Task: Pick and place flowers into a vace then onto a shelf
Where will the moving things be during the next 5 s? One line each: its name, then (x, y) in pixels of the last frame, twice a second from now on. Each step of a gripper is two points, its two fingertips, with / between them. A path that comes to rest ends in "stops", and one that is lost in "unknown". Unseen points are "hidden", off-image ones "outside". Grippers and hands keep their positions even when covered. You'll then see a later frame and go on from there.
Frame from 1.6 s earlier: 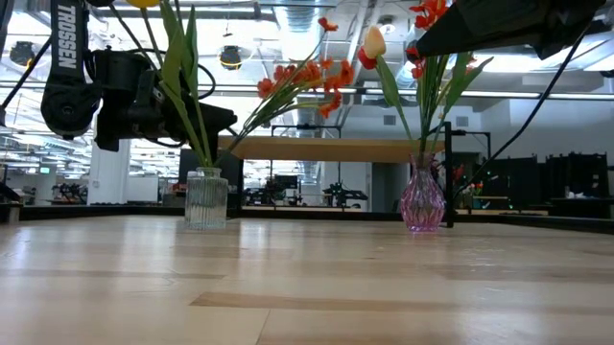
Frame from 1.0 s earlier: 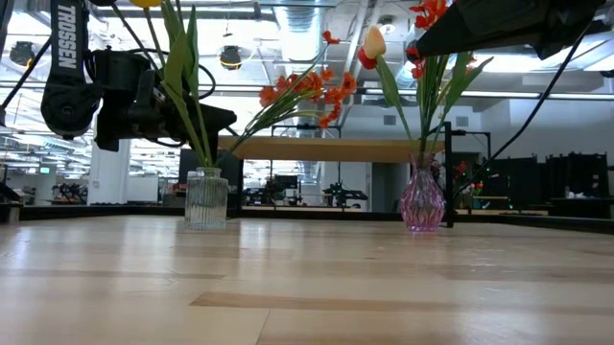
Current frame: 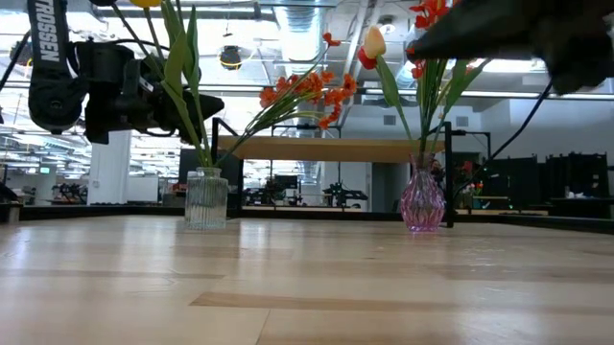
robot's left gripper: (224, 106)/(223, 105) (224, 106)/(223, 105) (223, 105)/(222, 104) (222, 105)/(221, 104) (221, 104)/(220, 103) (221, 105)/(220, 104) (221, 103)/(220, 102) (201, 83)/(200, 82) (198, 80)/(198, 79) (194, 68)/(193, 67) (198, 63)/(198, 62)
robot's right gripper: (420, 46)/(420, 46) (373, 139)/(373, 139) (348, 160)/(348, 160) (283, 148)/(284, 148) (258, 129)/(267, 129) (252, 132)/(262, 134) (254, 132)/(264, 133) (258, 131)/(269, 132) (262, 114)/(273, 116) (268, 83)/(279, 86) (270, 61)/(282, 63)

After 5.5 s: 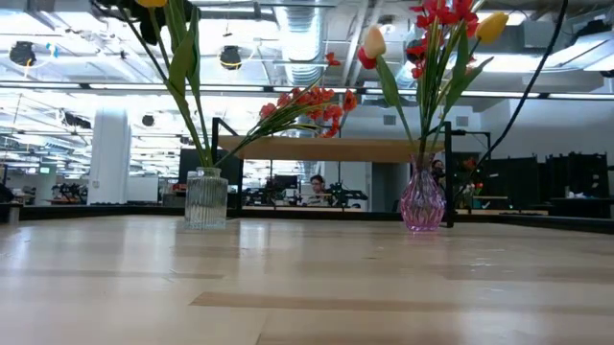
robot's left gripper: (201, 21)/(201, 19) (218, 21)/(217, 13) (240, 37)/(241, 30) (265, 65)/(266, 59) (260, 76)/(262, 68) (269, 97)/(275, 85) (275, 101)/(281, 93) (277, 106)/(283, 100) (279, 106)/(285, 100) (277, 108)/(283, 103) (278, 113)/(284, 108)

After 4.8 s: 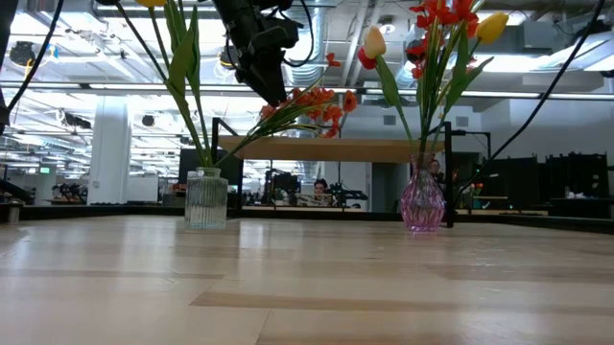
orange flower sprig: (286, 117) (285, 117) (284, 115) (281, 109) (279, 98) (278, 96) (276, 90) (273, 83) (264, 76) (245, 63) (229, 47)
bunch of yellow, black and red tulips: (177, 67) (177, 67) (178, 68) (185, 72) (199, 78) (205, 79) (207, 79) stops
robot's left gripper: (277, 108)/(283, 103) (273, 127)/(279, 125) (274, 125)/(279, 124) (275, 119)/(276, 118) (274, 107)/(274, 107) (275, 107)/(275, 106) (271, 94)/(271, 94) (270, 90)/(270, 90) (265, 87)/(265, 86) (252, 66)/(253, 65) (246, 40)/(246, 40)

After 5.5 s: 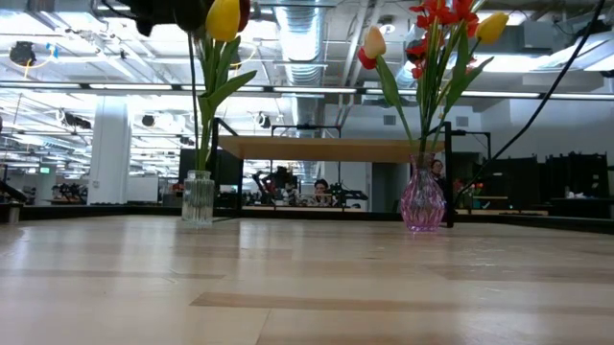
orange flower sprig: (213, 31) (192, 39) (189, 49) (190, 58) (193, 66) (195, 73) (198, 94) (200, 109) stops
robot's left gripper: (205, 25)/(205, 25) (185, 44)/(185, 44) (187, 58)/(187, 58) (190, 71)/(190, 71) (196, 85)/(196, 84) (196, 86)/(197, 84) (191, 95)/(195, 87) (188, 99)/(192, 89) (172, 73)/(175, 61) (130, 18)/outside (138, 42)/(131, 22)
robot's right gripper: outside outside outside outside outside outside outside outside outside outside (500, 22)/(501, 39)

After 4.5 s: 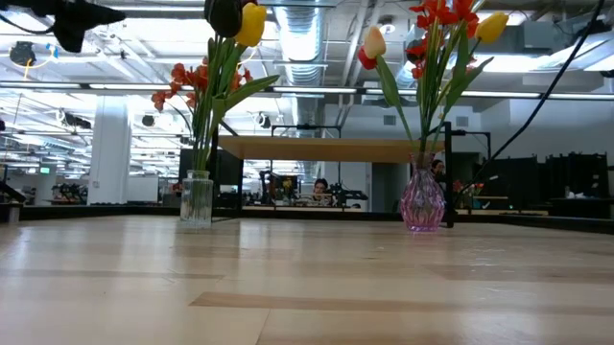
robot's left gripper: (130, 18)/outside (138, 42)/(131, 22) stops
robot's right gripper: outside (500, 22)/(501, 39) (462, 161)/(466, 163) outside (517, 78)/(513, 82) (470, 148)/(476, 151) (435, 173)/(457, 172) (422, 167)/(446, 164) (415, 163)/(441, 164) (409, 169)/(435, 168) (409, 169)/(434, 168)

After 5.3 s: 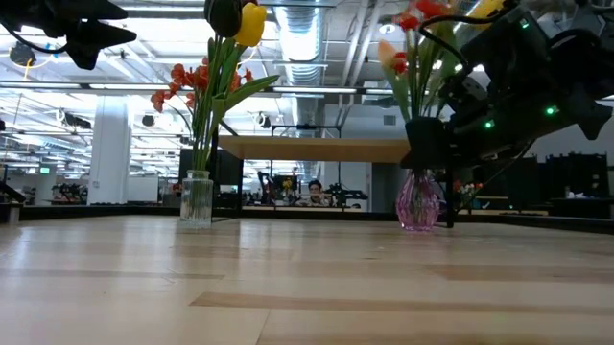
pink glass vase: (418, 196) (417, 196) (419, 195) (421, 195) (415, 181) (403, 160) (400, 120) (399, 76) (396, 97) (388, 113) (389, 121)
bouquet of red blossoms and peach, red and yellow tulips: (429, 75) (424, 74) (412, 75) (401, 76) (393, 61) (387, 34) (388, 17) (391, 2) (392, 11) (386, 26) (386, 36)
robot's right gripper: (404, 165)/(429, 164) (401, 171)/(424, 169) (404, 171)/(420, 169) (403, 172)/(414, 171) (401, 167)/(410, 167) (382, 146)/(392, 149) (386, 81)/(393, 86) (386, 53)/(392, 57) (387, 74)/(393, 78) (375, 96)/(382, 98) (376, 105)/(383, 107)

